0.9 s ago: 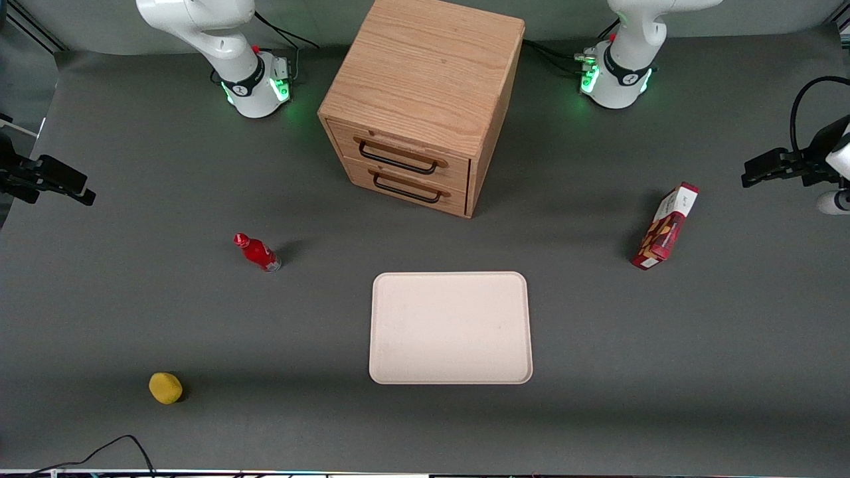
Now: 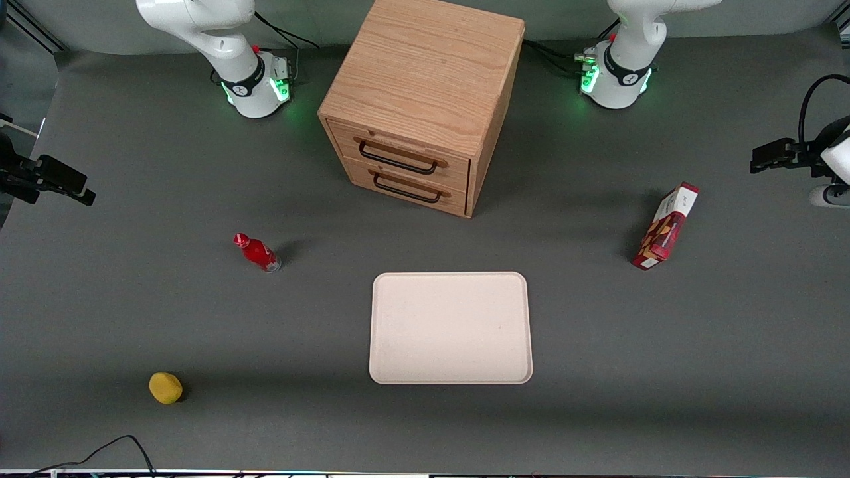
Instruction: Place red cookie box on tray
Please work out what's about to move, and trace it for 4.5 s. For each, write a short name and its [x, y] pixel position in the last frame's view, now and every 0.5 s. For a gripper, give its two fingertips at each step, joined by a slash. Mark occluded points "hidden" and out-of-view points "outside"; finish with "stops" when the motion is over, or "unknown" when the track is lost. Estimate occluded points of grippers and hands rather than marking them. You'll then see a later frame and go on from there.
red cookie box: [665, 226] [665, 226] [665, 226] [668, 228] [651, 242] [598, 270] [545, 298] [523, 312] [518, 318] [514, 323]
right gripper: [750, 169]/[754, 153] [703, 194]/[701, 182] [673, 213]/[665, 205] [670, 225]/[662, 215] [654, 243]/[649, 230] [599, 272]/[590, 262] [543, 300]/[531, 293] [555, 296]/[544, 288] [604, 273]/[597, 263] [643, 255]/[639, 243]

